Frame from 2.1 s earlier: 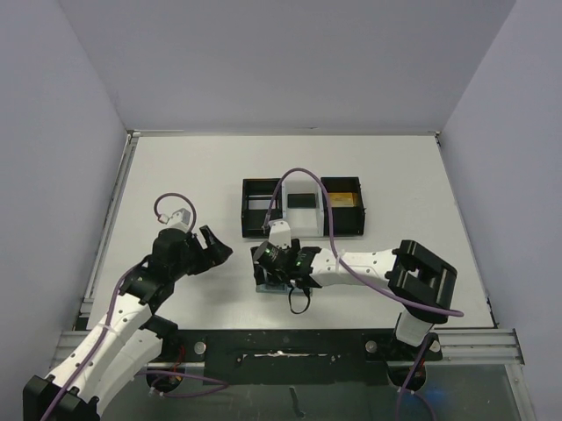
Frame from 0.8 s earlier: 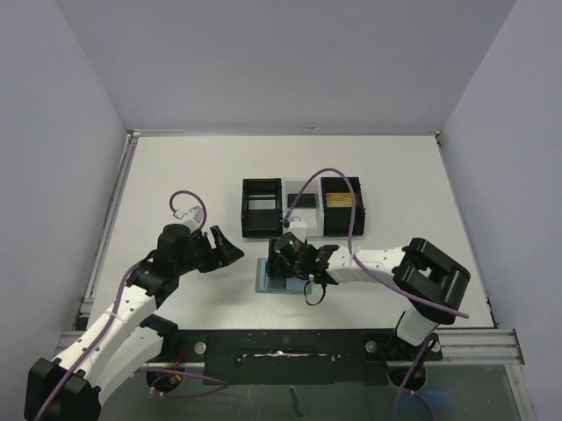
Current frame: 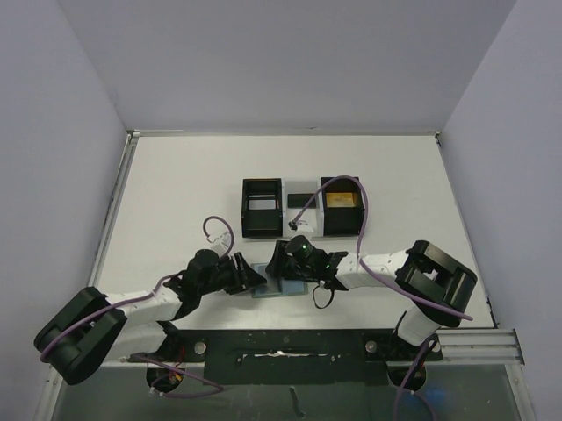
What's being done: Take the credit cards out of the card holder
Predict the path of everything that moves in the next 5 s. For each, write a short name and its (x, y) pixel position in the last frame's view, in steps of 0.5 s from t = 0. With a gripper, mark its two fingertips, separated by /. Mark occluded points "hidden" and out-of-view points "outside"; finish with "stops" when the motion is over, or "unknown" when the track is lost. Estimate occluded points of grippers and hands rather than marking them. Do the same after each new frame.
robot's left gripper: (260, 282)/(266, 280) (244, 265)/(250, 263) (232, 268)/(240, 264) (245, 271)/(253, 268) (256, 276)/(263, 274) (261, 282)/(266, 280) (266, 277)/(268, 274) (268, 280)/(270, 278) (262, 282)/(266, 279) (271, 282)/(276, 279) (279, 280)/(283, 277)
robot's right gripper: (267, 270)/(277, 271) (258, 270)/(276, 270) (257, 273)/(274, 270) (262, 271)/(277, 270) (262, 272)/(277, 270) (262, 271)/(276, 270) (263, 269)/(277, 269) (263, 269)/(276, 270) (264, 269)/(276, 271) (264, 269)/(277, 271) (272, 258)/(293, 258)

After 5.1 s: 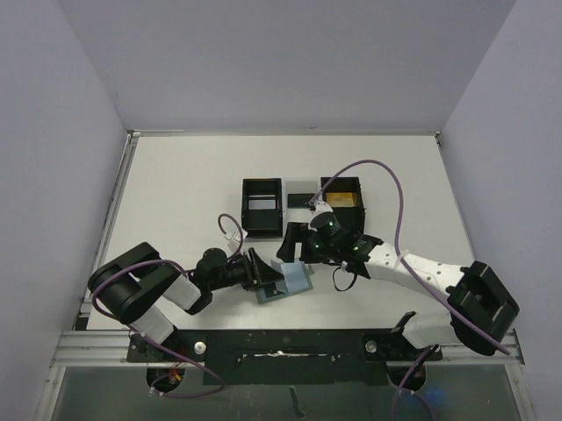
robot's left gripper: (280, 279)/(284, 277) (290, 271)/(298, 269) (279, 272)/(287, 269) (279, 271)/(286, 269) (282, 272)/(286, 271) (283, 274)/(288, 273) (284, 276)/(288, 275) (284, 277)/(285, 277) (284, 276)/(284, 276) (282, 277)/(282, 277) (280, 277)/(280, 277)
robot's right gripper: (278, 253)/(301, 255) (310, 254)/(326, 257) (302, 260)/(309, 261) (298, 268)/(303, 268) (306, 280)/(308, 281) (303, 273)/(305, 273) (299, 279)/(301, 279) stops

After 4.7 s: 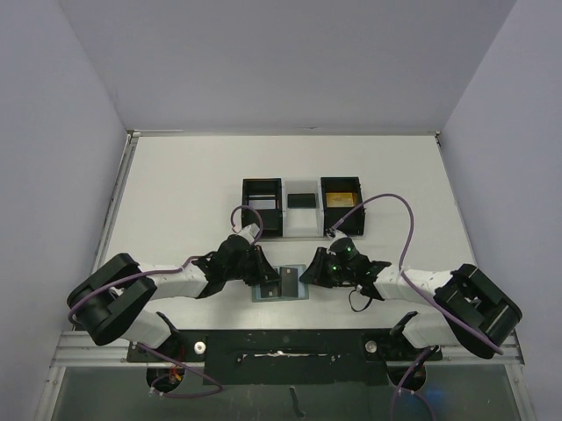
robot's right gripper: (300, 280)/(302, 280) (292, 271)/(295, 272) (294, 280)/(298, 281) (286, 276)/(291, 276) (289, 280)/(294, 281) (288, 280)/(292, 281) (292, 278)/(297, 279) (288, 274)/(294, 274) (281, 279)/(290, 280) (292, 281)/(298, 281) (294, 277)/(300, 277)

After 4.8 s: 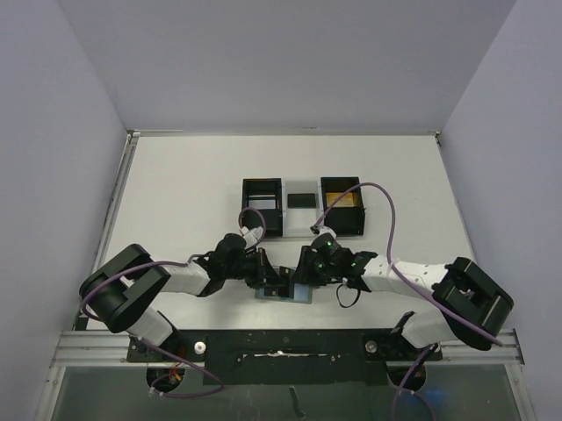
black credit card: (280, 282) (276, 278) (271, 274) (270, 275) (271, 271) (277, 258) (280, 258) (281, 259) (282, 261) (284, 262) (285, 265)
robot's left gripper: (285, 283)/(285, 283) (278, 279)/(278, 279) (270, 274)/(270, 274) (268, 276)/(268, 276) (270, 271)/(270, 271) (275, 260)/(275, 260) (278, 260)/(278, 260) (278, 261)/(278, 261) (278, 263)/(278, 263) (279, 266)/(279, 266) (281, 269)/(281, 269)
robot's right gripper: (293, 279)/(298, 280) (292, 274)/(299, 275) (278, 275)/(283, 276) (284, 274)/(293, 275) (290, 260)/(311, 261) (301, 245)/(314, 241) (287, 259)/(291, 256) (284, 258)/(284, 257) (284, 261)/(284, 261) stops

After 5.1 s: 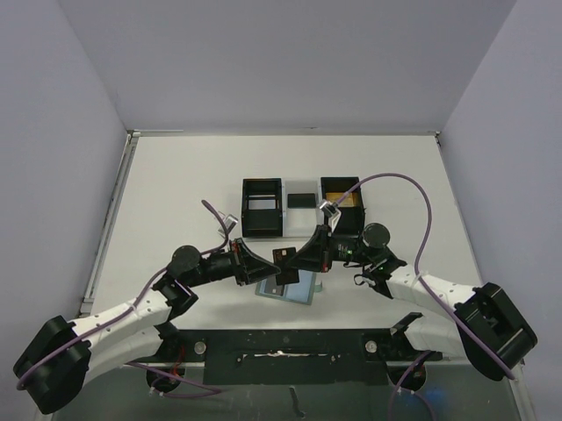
black credit card: (285, 266) (305, 227) (313, 211) hidden hidden hidden hidden hidden hidden (301, 200) (301, 200)
robot's left gripper: (281, 269)/(281, 269) (259, 251)/(270, 254) (226, 247)/(242, 241) (225, 243)/(240, 235) (231, 245)/(245, 238) (232, 244)/(246, 238) (233, 243)/(247, 237) (235, 244)/(249, 238) (237, 245)/(251, 239) (239, 245)/(252, 239) (242, 240)/(255, 235)
robot's right gripper: (286, 263)/(286, 263) (305, 224)/(305, 224) (314, 210)/(314, 210) (301, 199)/(301, 199) (301, 191)/(301, 191) (300, 198)/(300, 196) (299, 204)/(302, 194) (299, 204)/(303, 191) (299, 207)/(305, 190) (299, 195)/(310, 177) (317, 193)/(344, 185)

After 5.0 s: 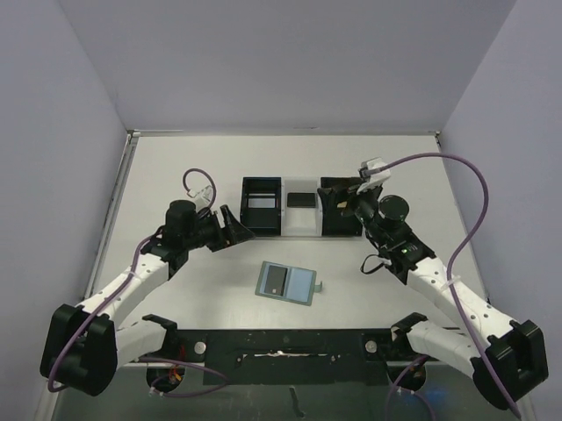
black credit card: (276, 281) (276, 281) (276, 281) (275, 281) (273, 280) (272, 280) (274, 279) (278, 277) (286, 277) stops
robot's left gripper: (241, 240)/(254, 235) (260, 258)/(269, 255) (269, 265)/(277, 263) (269, 276)/(276, 275) (273, 278)/(274, 277) (267, 273)/(271, 273) (267, 273)/(271, 273) (268, 273)/(272, 273) (268, 272)/(274, 272) (281, 274)/(282, 274) (276, 277)/(276, 277)
robot's right gripper: (319, 188)/(347, 179) (291, 255)/(301, 258) (283, 269)/(289, 272) (282, 276)/(286, 278) (280, 275)/(283, 277) (280, 274)/(283, 276) (280, 275)/(282, 276) (286, 273)/(286, 273) (295, 271)/(295, 271) stops

